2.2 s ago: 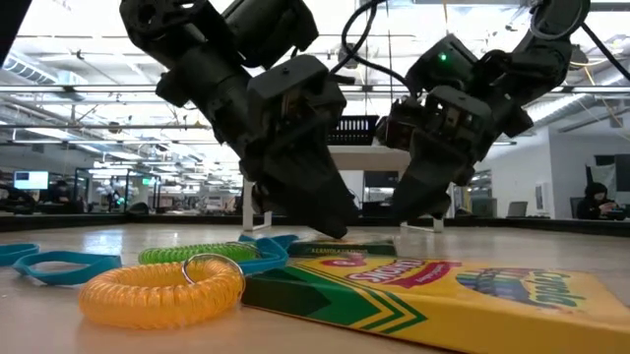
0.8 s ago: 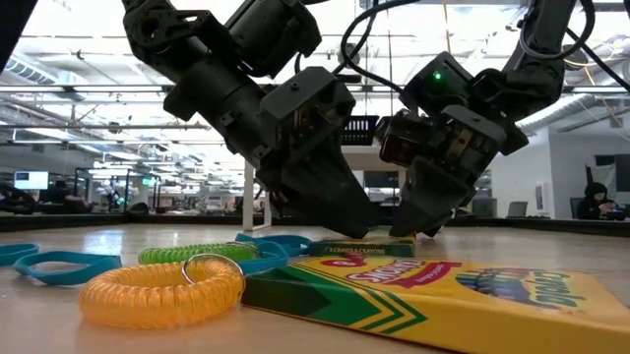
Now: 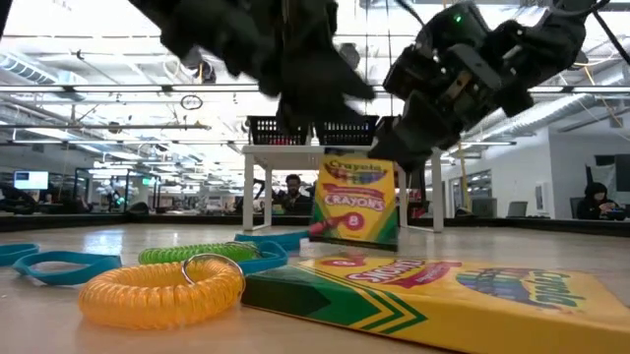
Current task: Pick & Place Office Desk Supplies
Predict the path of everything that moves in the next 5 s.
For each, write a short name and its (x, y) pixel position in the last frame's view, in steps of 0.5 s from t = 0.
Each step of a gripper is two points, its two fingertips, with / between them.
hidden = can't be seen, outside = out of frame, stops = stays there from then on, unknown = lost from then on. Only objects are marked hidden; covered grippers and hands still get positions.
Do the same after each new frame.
yellow Crayola crayon box: (354, 200) (340, 108) (354, 70) (350, 76) (348, 85) (353, 102) (354, 104) (354, 102) (353, 104) (351, 106) hidden
robot's left gripper: (368, 124)/(374, 99) outside (315, 0)/outside (298, 37)/(302, 17) (283, 50)/(288, 33) stops
robot's right gripper: (372, 154)/(372, 154) (371, 70)/(371, 70) (385, 33)/(385, 33) (375, 23)/(375, 23) (365, 66)/(365, 66) (369, 79)/(369, 79) (368, 74)/(368, 74) (369, 74)/(369, 74) (365, 76)/(365, 76) (365, 83)/(365, 85) (360, 79)/(361, 80)

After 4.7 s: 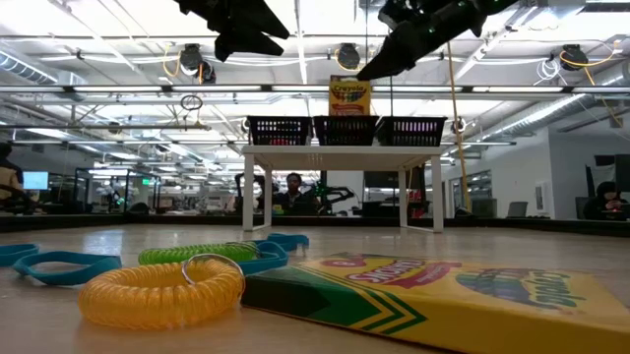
blue rubber band: (285, 241) (285, 241) (285, 241) (285, 241) (285, 241) (285, 241) (285, 241) (285, 240) (285, 239) (291, 223) (318, 154)
robot's left gripper: (282, 53)/(288, 37) (282, 53)/(288, 37) (279, 58)/(286, 44) (270, 79)/(278, 68) (268, 84)/(272, 67) (233, 82)/(234, 60) (250, 145)/(257, 128) (281, 228)/(293, 220) (275, 253)/(285, 251) (282, 249)/(283, 248) (324, 129)/(324, 129)
robot's right gripper: (360, 77)/(360, 79) (362, 83)/(364, 82) (357, 70)/(359, 71) (408, 45)/(406, 52) (433, 75)/(428, 82) (452, 75)/(444, 83) (450, 67)/(442, 75) (449, 73)/(442, 80) stops

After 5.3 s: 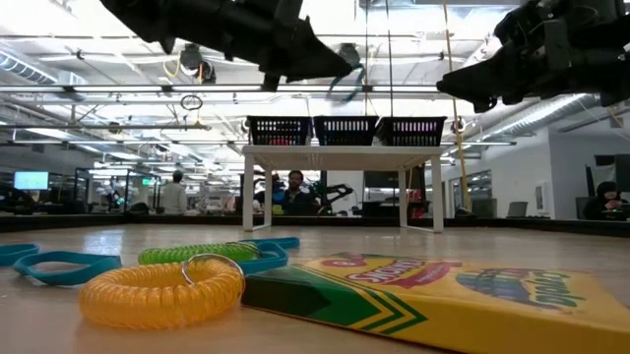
blue rubber band: (346, 83) (361, 78) (376, 73) (383, 78) (389, 83) (390, 86) (396, 107) (395, 122) (383, 90) (396, 106) (407, 121)
robot's left gripper: (350, 70)/(350, 70) (365, 46)/(365, 46) (379, 54)/(379, 54) (402, 65)/(402, 65) (402, 66)/(403, 65) (397, 69)/(401, 67) (357, 53)/(369, 41) (301, 57)/(309, 46) (267, 83)/(273, 71) (252, 77)/(259, 63) (253, 78)/(260, 64)
robot's right gripper: (442, 79)/(437, 86) (436, 76)/(431, 83) (422, 59)/(411, 79) (408, 60)/(397, 78) (403, 70)/(401, 72) (403, 74)/(402, 74) (401, 89)/(401, 89) (394, 106)/(394, 106) (377, 63)/(377, 63) (392, 90)/(392, 90) (401, 103)/(402, 104)

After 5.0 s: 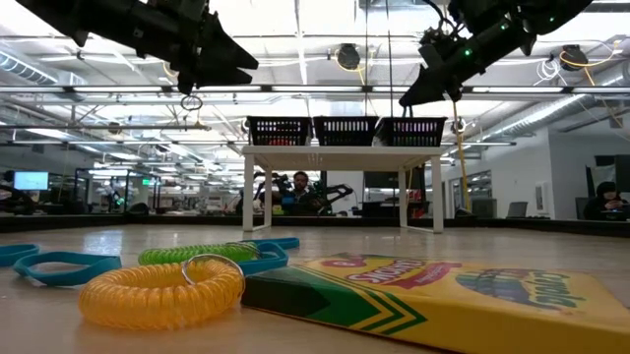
blue rubber band: (10, 255) (10, 255) (10, 255) (10, 255) (10, 255) (10, 255) (10, 255) (10, 255) (10, 255) (50, 238) (117, 211)
robot's left gripper: (253, 78)/(260, 64) (253, 78)/(259, 64) (253, 78)/(259, 64) (253, 78)/(259, 64) (253, 78)/(259, 64) (253, 78)/(260, 64) (255, 72)/(261, 57) (246, 70)/(244, 46) (120, 182)/(109, 173) (26, 256)/(2, 258) (41, 269)/(37, 270)
robot's right gripper: (401, 103)/(402, 104) (398, 101)/(405, 107) (397, 101)/(407, 112) (396, 98)/(405, 112) (403, 91)/(411, 101) (413, 21)/(406, 45) outside/(440, 7) outside/(464, 24) outside/(463, 25) (496, 1)/(461, 29) (488, 9)/(456, 36)

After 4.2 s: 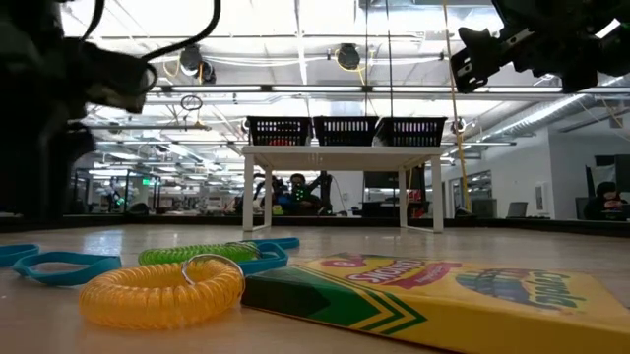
blue rubber band: (10, 255) (77, 227) (144, 200) (212, 173) (330, 96) (389, 71) (401, 69) (401, 72) (399, 76) (397, 80) (397, 82)
robot's left gripper: (59, 221)/(42, 215) (26, 271)/(0, 280) (52, 264)/(52, 264) (210, 149)/(210, 149) (324, 84)/(325, 84) (391, 55)/(391, 55) (396, 55)/(396, 55) (394, 58)/(394, 58) (394, 58)/(394, 58) (394, 57)/(395, 57) (390, 61)/(396, 56)
robot's right gripper: (496, 2)/(461, 29) (496, 3)/(461, 30) (482, 14)/(451, 40) (481, 13)/(451, 40) (472, 18)/(445, 44) (422, 54)/(409, 74) (405, 56)/(390, 82) (402, 47)/(384, 76) (390, 62)/(382, 81) (387, 71)/(385, 74) (387, 78)/(386, 78)

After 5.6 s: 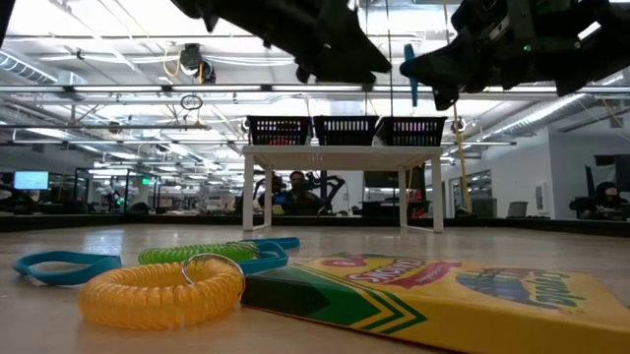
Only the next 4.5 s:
blue rubber band: (411, 76) (432, 73) (423, 69) (401, 88) (401, 113) hidden hidden hidden hidden hidden
blue rubber band: (67, 267) (67, 267) (67, 267) (67, 267) (67, 267) (67, 267) (67, 267) (67, 267) (67, 267) (89, 252)
robot's left gripper: (375, 78)/(390, 67) (300, 33)/(309, 15) (254, 71)/(267, 59) (251, 81)/(264, 68) (251, 82)/(264, 68) (251, 82)/(265, 68) (258, 83)/(266, 63) (263, 126)/(252, 104) (163, 215)/(102, 187) (153, 267)/(97, 274)
robot's right gripper: (401, 69)/(401, 69) (421, 69)/(421, 69) (415, 65)/(415, 65) (394, 85)/(394, 85) (394, 109)/(396, 111) (390, 104)/(398, 111) (390, 38)/(385, 52) (433, 16)/(418, 33) (439, 29)/(425, 43) (440, 31)/(426, 43)

